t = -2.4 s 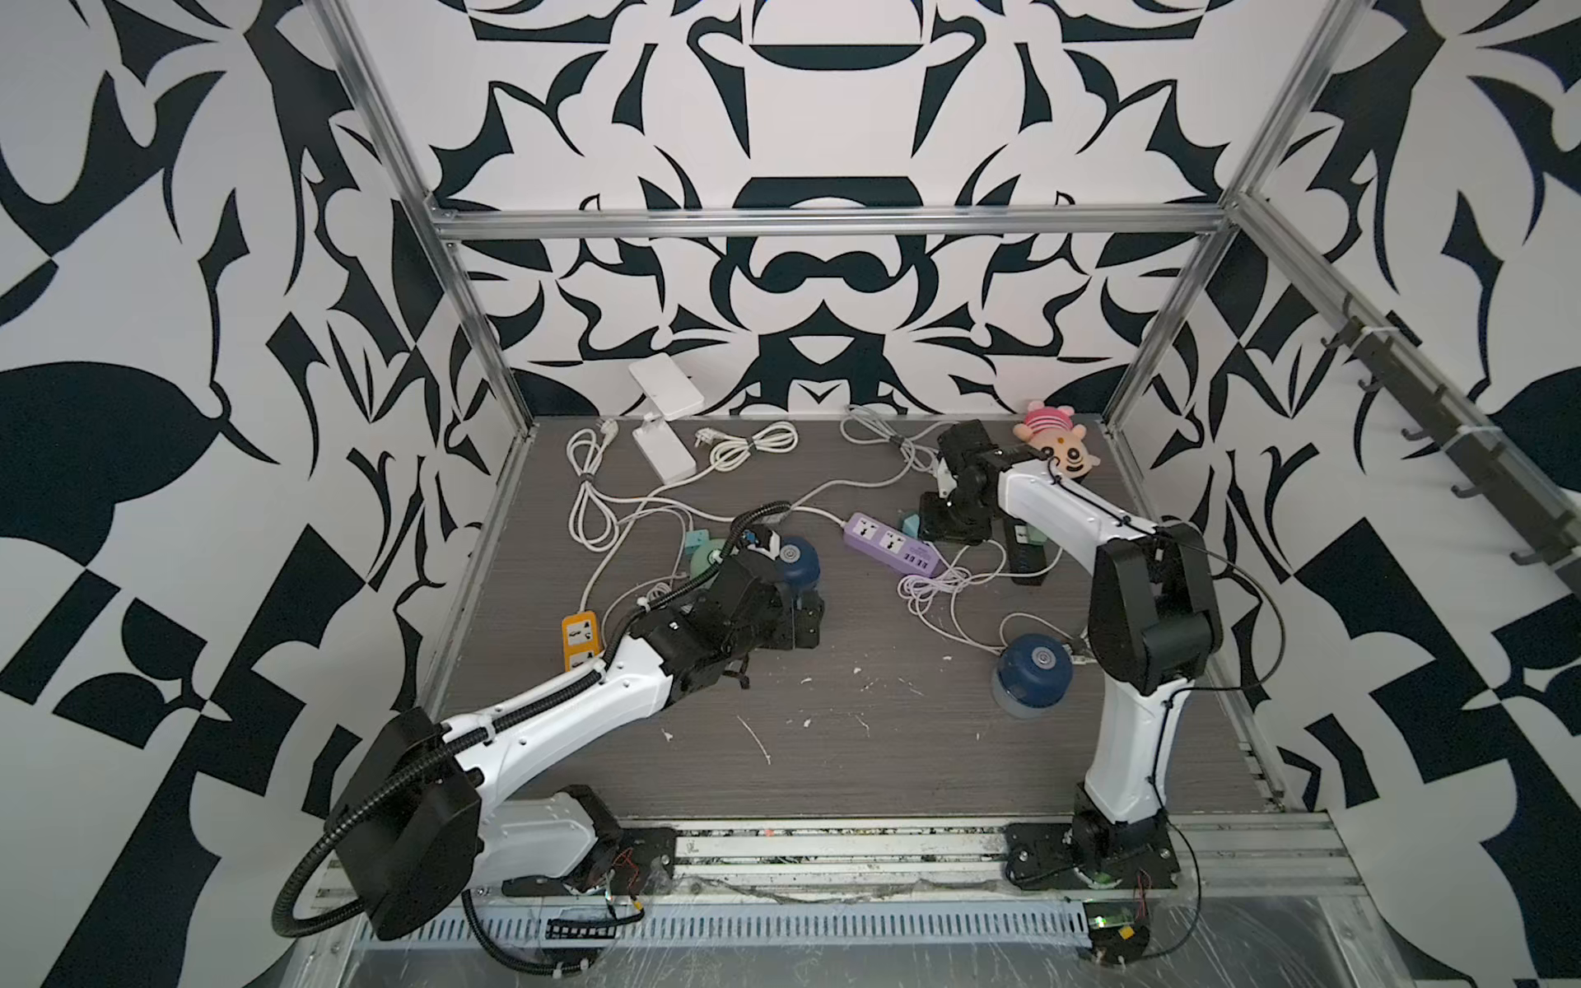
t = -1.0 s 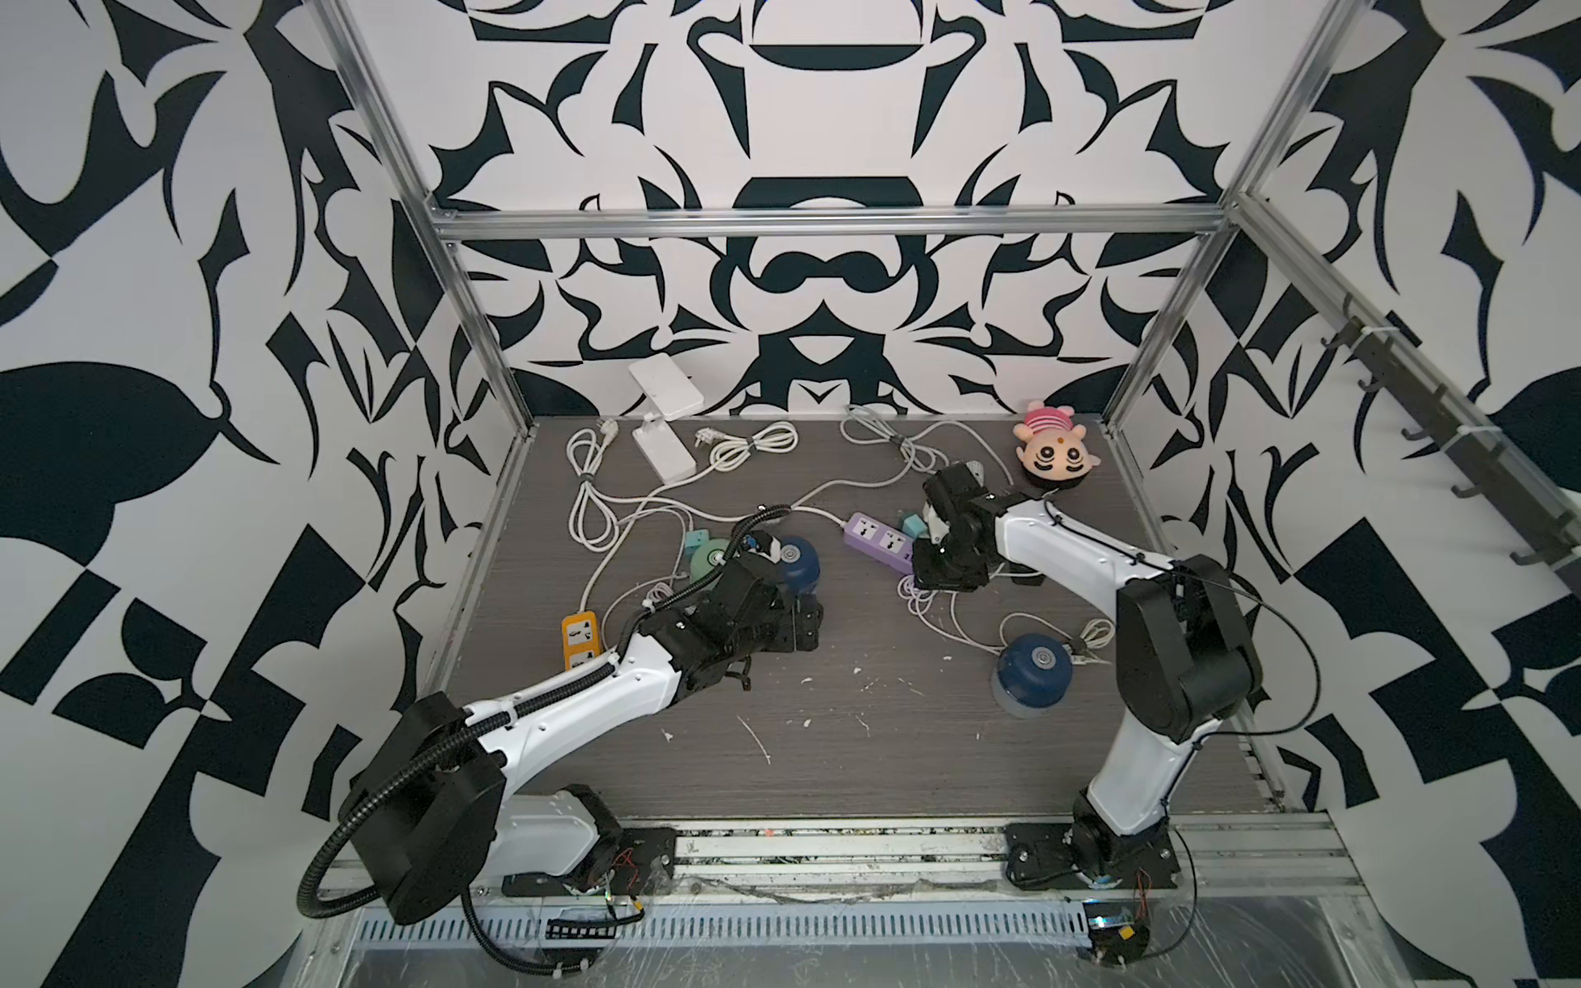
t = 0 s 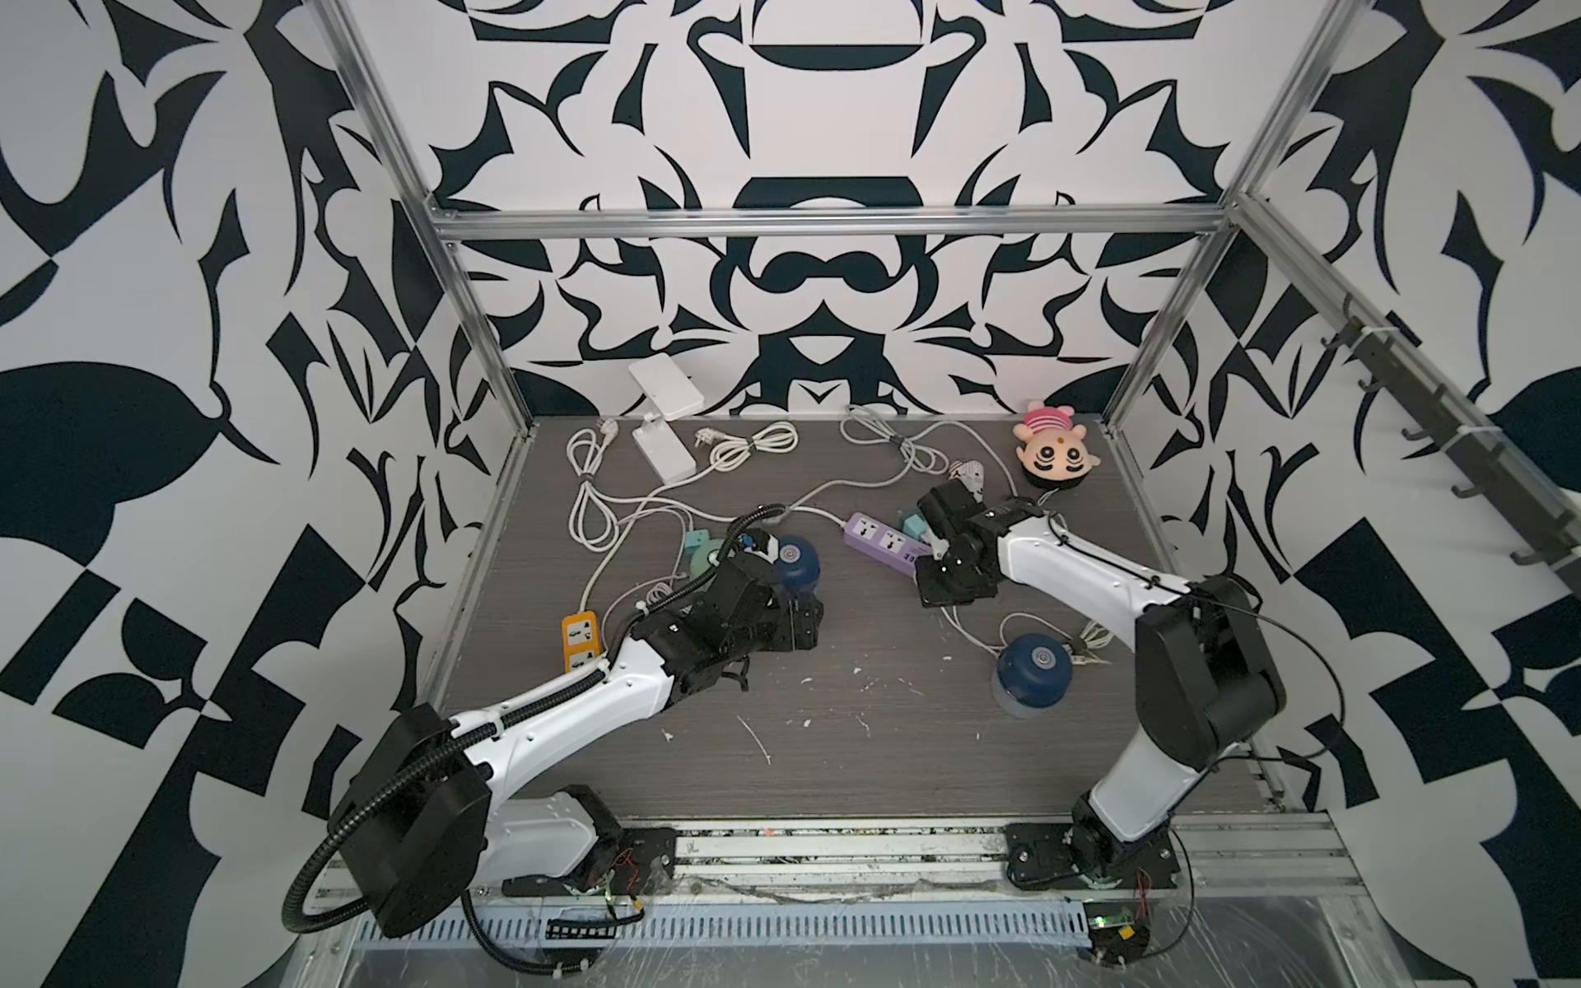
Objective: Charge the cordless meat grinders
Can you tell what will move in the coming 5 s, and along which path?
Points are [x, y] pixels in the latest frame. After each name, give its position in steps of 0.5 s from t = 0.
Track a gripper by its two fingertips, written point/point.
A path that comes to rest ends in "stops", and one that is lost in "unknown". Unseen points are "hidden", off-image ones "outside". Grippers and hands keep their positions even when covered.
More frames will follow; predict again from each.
white charging cable: [944, 585] [937, 584] [931, 586] [927, 604] [928, 610] [931, 612] [927, 611] [924, 582] [920, 572] stops
robot's left gripper: [764, 608]/[820, 608] [779, 606]/[835, 606] [828, 590]/[876, 601] [784, 586]/[839, 595] [739, 583]/[801, 583] [737, 584]/[799, 582] [742, 588]/[803, 586] [813, 579]/[849, 581] [841, 572]/[867, 574] [853, 574]/[869, 575] [858, 575]/[865, 575]
robot's right gripper: [933, 592]/[933, 592] [930, 563]/[931, 563] [906, 572]/[907, 573] [913, 593]/[930, 599] [931, 579]/[955, 583] [909, 651]/[928, 651] [910, 655]/[912, 655] [893, 570]/[894, 570] [882, 544]/[882, 545] stops

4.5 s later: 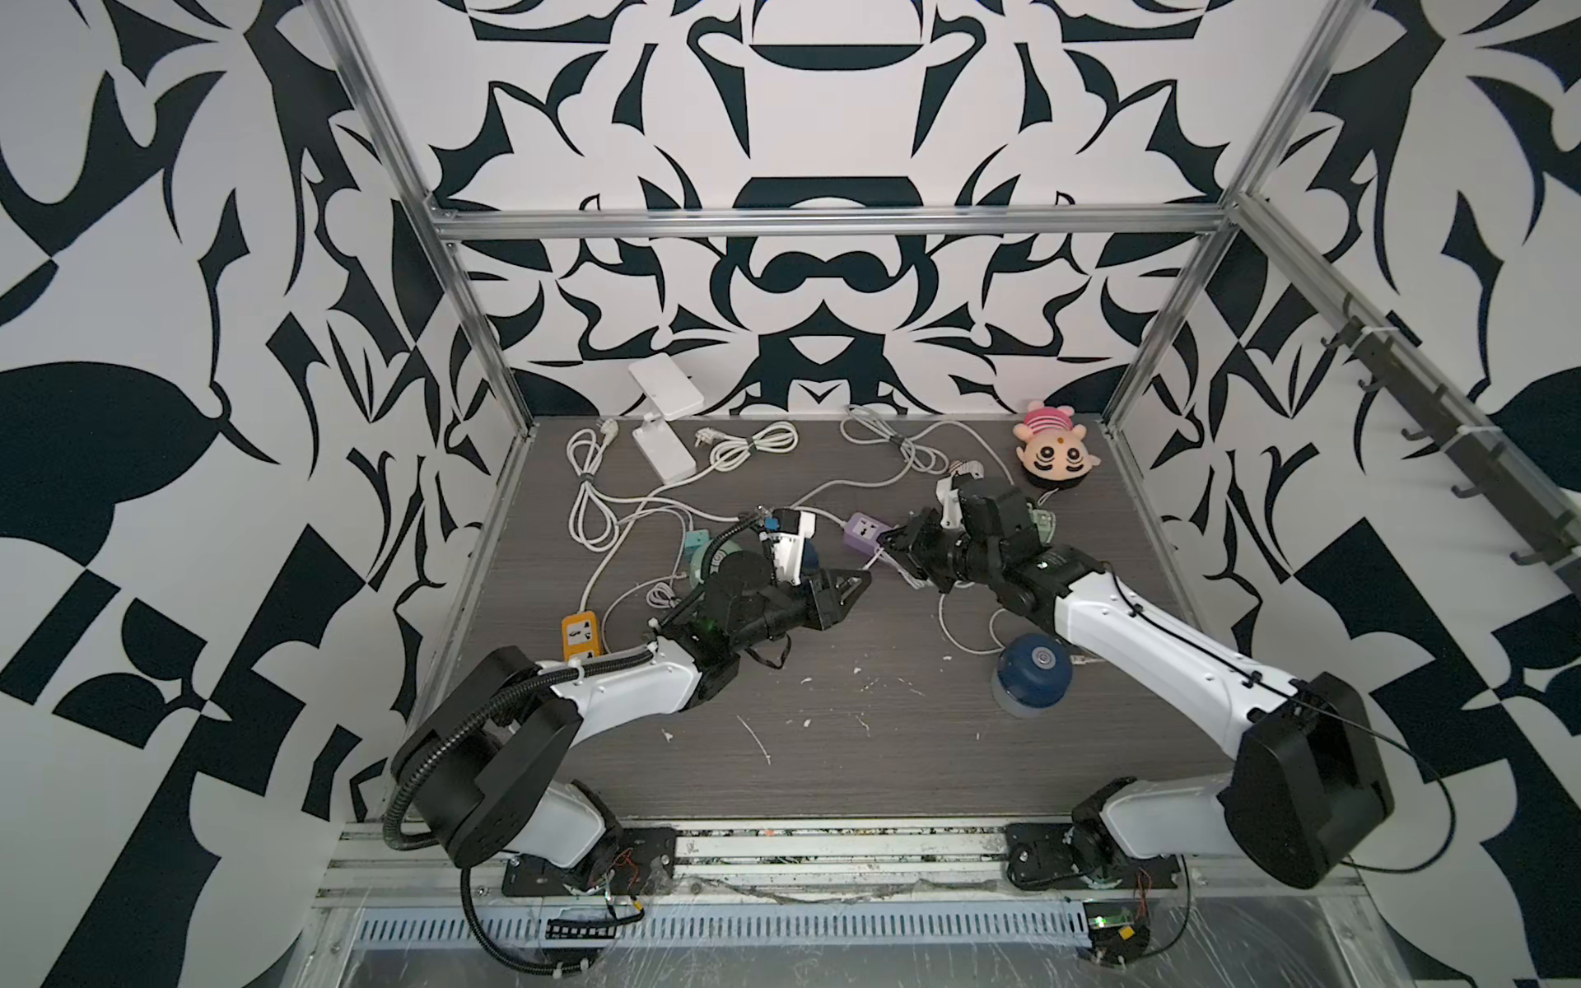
white charging cable: [914, 568] [914, 568] [899, 590] [884, 610] [882, 634] [889, 640] hidden hidden hidden hidden hidden
robot's left gripper: [853, 574]/[869, 575] [858, 575]/[865, 575] [848, 576]/[851, 576] [825, 618]/[828, 618] [806, 653]/[809, 653] [807, 662]/[810, 662] [807, 665]/[810, 665] [798, 668]/[819, 665] [798, 650]/[811, 647] [806, 651]/[813, 649] [810, 651]/[813, 651]
robot's right gripper: [879, 537]/[879, 538] [881, 537]/[881, 538] [890, 537]/[932, 568] [892, 610]/[925, 605] [844, 658]/[858, 630] [815, 667]/[823, 634] [808, 667]/[811, 651] [811, 664]/[811, 663] [814, 661]/[814, 660] [811, 657]/[812, 656] [807, 662]/[812, 642]

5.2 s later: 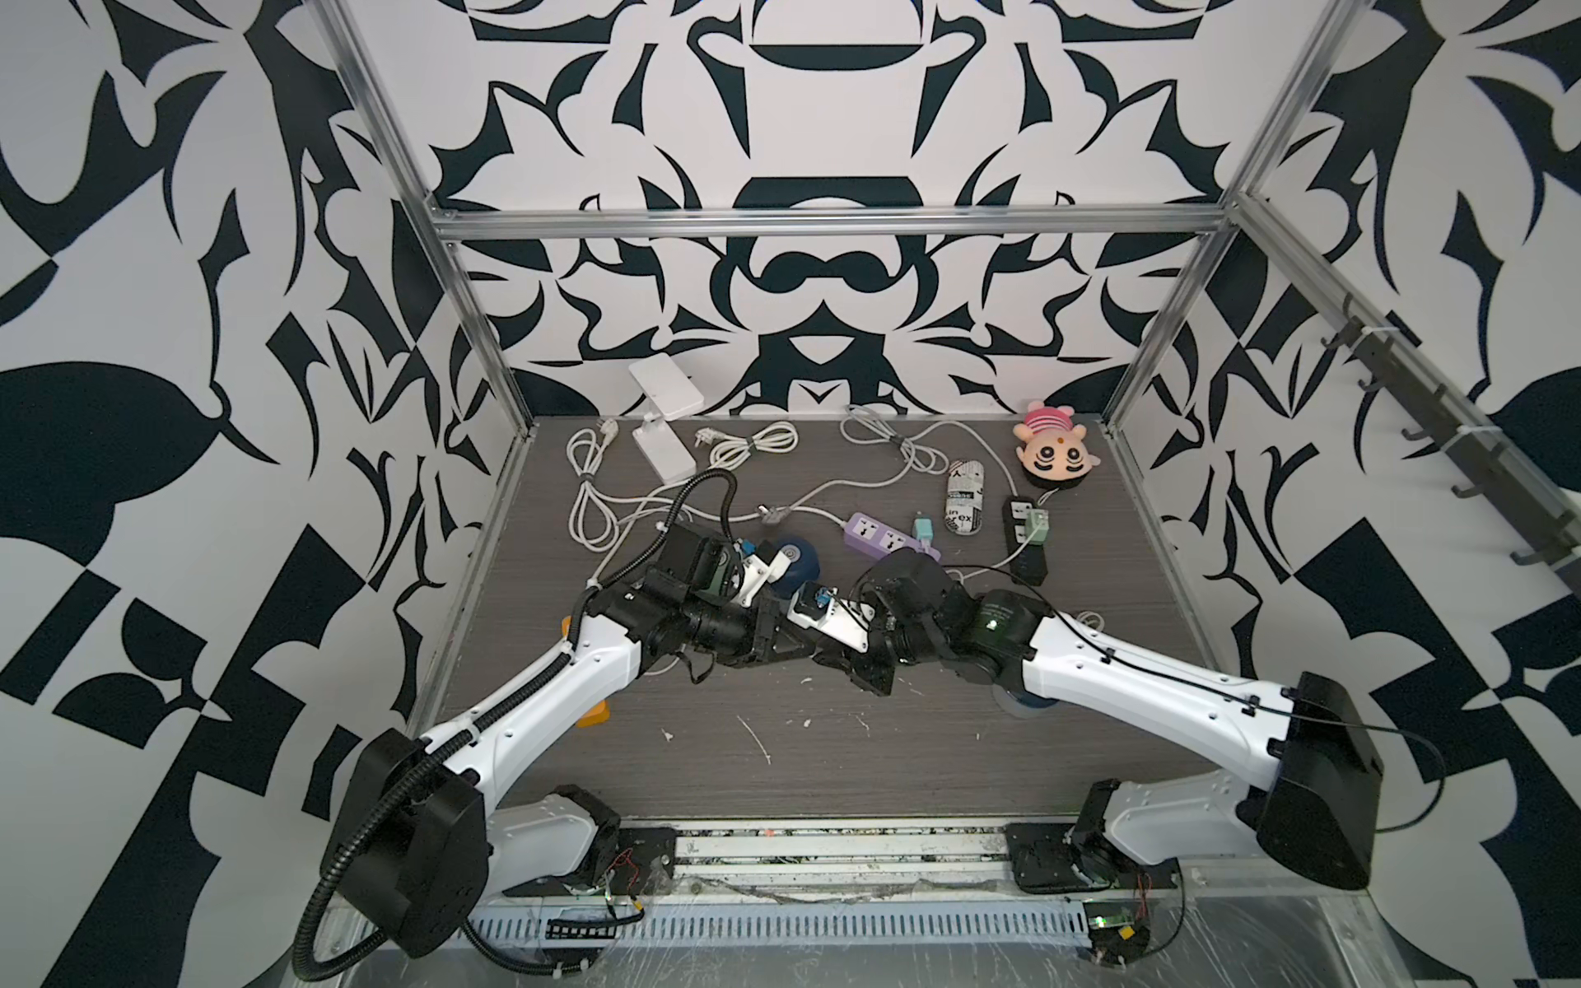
blue cordless meat grinder: [790, 571] [790, 571] [790, 571] [790, 571] [790, 571] [790, 573] [816, 592] [840, 620] [840, 620] [834, 620] [827, 620]
robot's left gripper: [810, 651]/[813, 651] [810, 652]/[813, 651] [811, 652]/[813, 652] [762, 638]/[798, 625] [741, 562]/[786, 551] [769, 531]/[814, 530] [809, 551]/[848, 555] [836, 582]/[872, 581] [783, 558]/[828, 553] [777, 611]/[822, 601] [773, 605]/[822, 592]
robot's right gripper: [807, 657]/[811, 644] [807, 660]/[812, 644] [809, 657]/[810, 654] [820, 656]/[820, 655] [865, 616]/[866, 616] [888, 605]/[889, 604] [896, 607]/[897, 607] [894, 613]/[894, 612] [882, 628]/[883, 628] [865, 632]/[866, 632] [856, 630]/[857, 630]

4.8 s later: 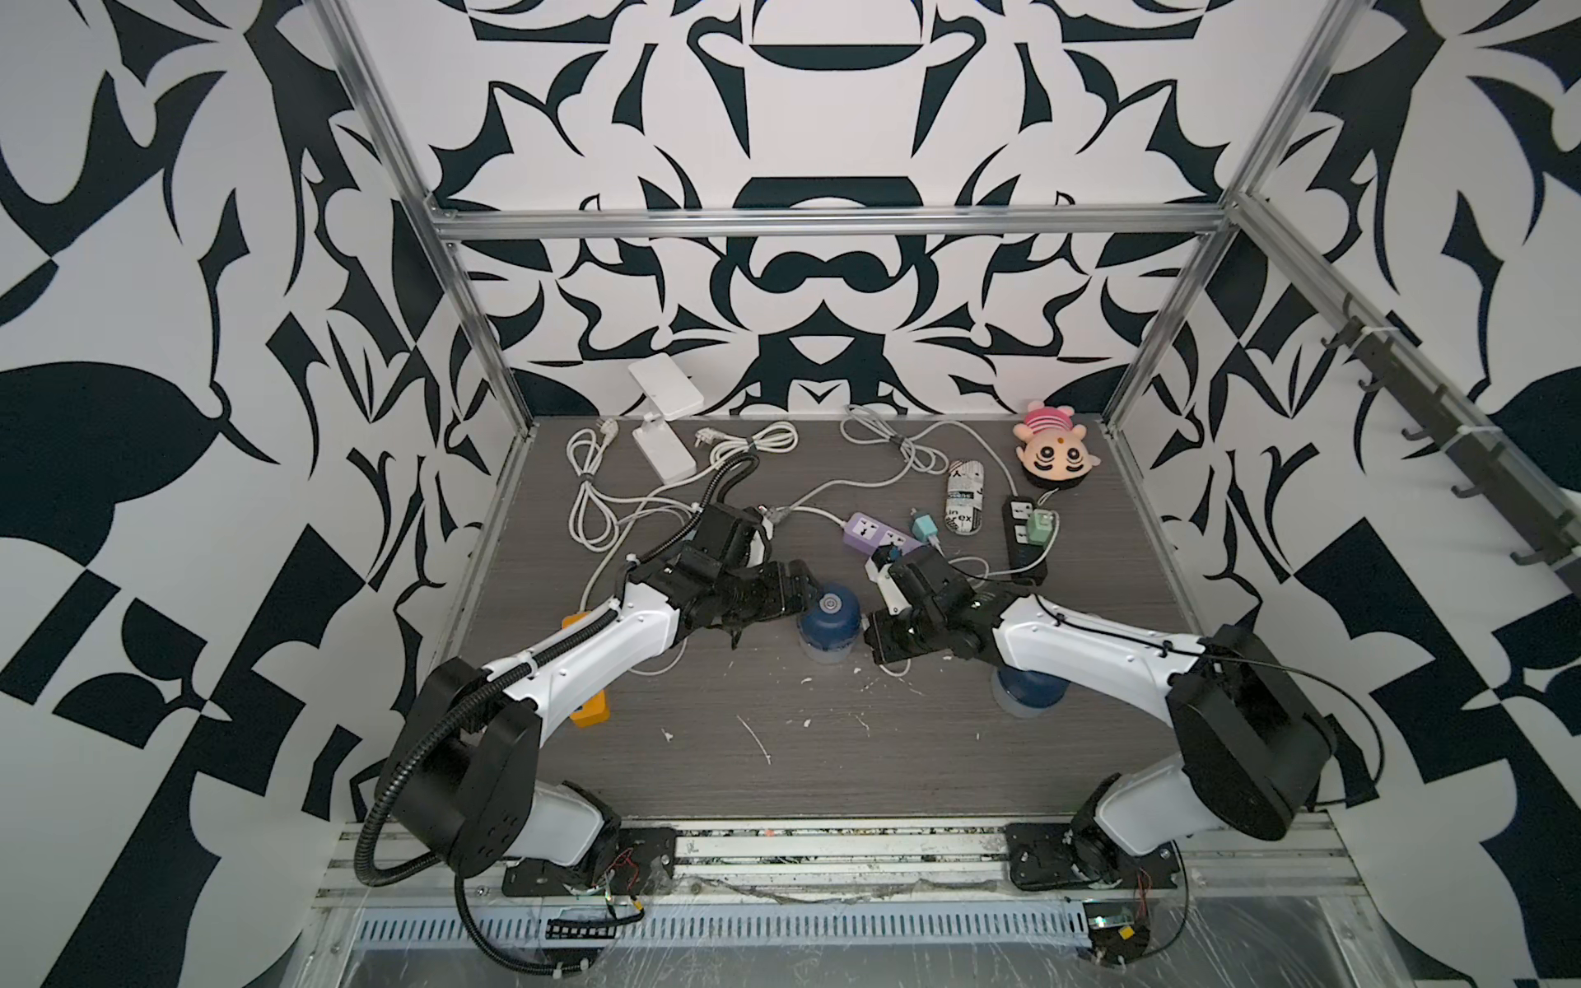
blue cordless meat grinder: [830, 620] [823, 620] [816, 621] [810, 625] [818, 635] [827, 642] [809, 641] [791, 641] [813, 645] [835, 649] [840, 650]
robot's left gripper: [773, 605]/[822, 592] [779, 599]/[827, 586] [792, 579]/[837, 571] [793, 591]/[837, 579] [791, 625]/[832, 606] [775, 624]/[822, 604] [761, 599]/[809, 577] [745, 612]/[793, 588] [767, 643]/[810, 614] [813, 670]/[861, 650] [767, 666]/[819, 664]
robot's right gripper: [860, 635]/[861, 635] [850, 624]/[851, 624] [841, 606]/[842, 606] [835, 603]/[835, 603] [867, 602]/[868, 602] [866, 654]/[866, 654] [830, 632]/[831, 632] [791, 606]/[791, 606] [850, 625]/[851, 625] [880, 638]/[881, 638] [878, 646]/[879, 646]

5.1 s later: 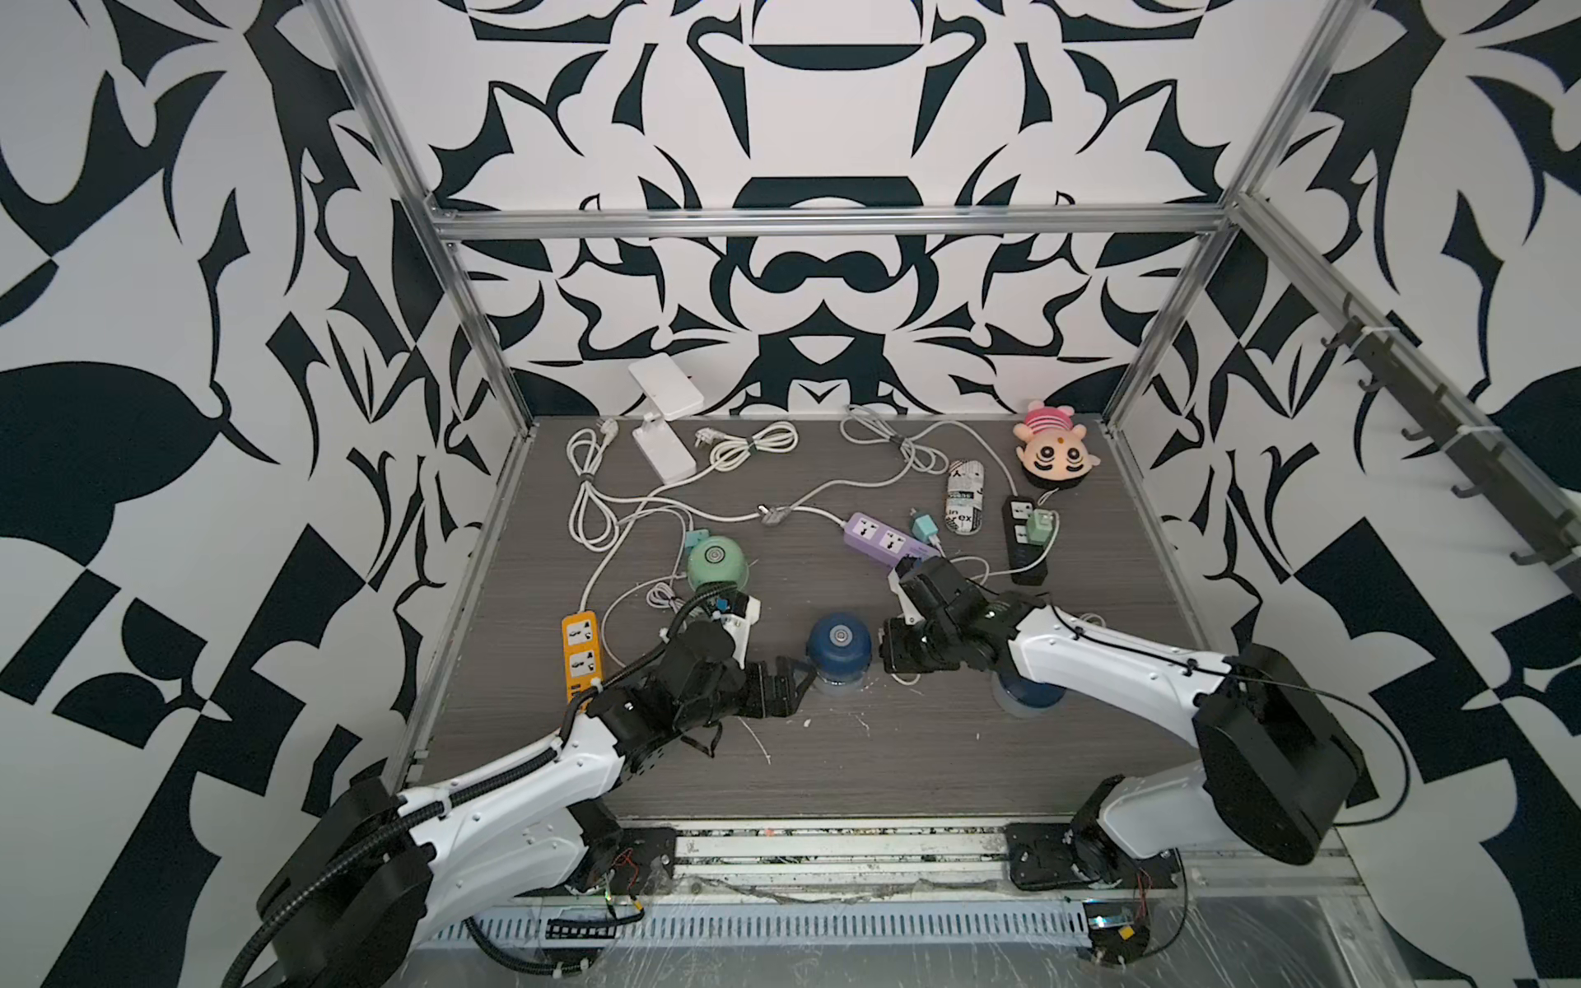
blue cordless meat grinder: [840, 650] [815, 645] [815, 645] [815, 645] [815, 645] [814, 644] [807, 636] [815, 622] [825, 615] stops
robot's left gripper: [762, 668]/[814, 672] [751, 655]/[803, 675] [771, 660]/[823, 694] [774, 656]/[827, 691] [784, 640]/[836, 675] [791, 631]/[844, 665] [786, 628]/[835, 656] [791, 608]/[840, 640] [796, 598]/[843, 637] stops
robot's right gripper: [876, 649]/[877, 649] [842, 626]/[843, 626] [842, 626]/[843, 626] [843, 632]/[844, 632] [833, 628]/[834, 628] [833, 629]/[833, 629] [839, 630]/[840, 630] [865, 624]/[866, 623] [873, 635]/[874, 635] [861, 648]/[861, 648] [860, 646]/[861, 646]

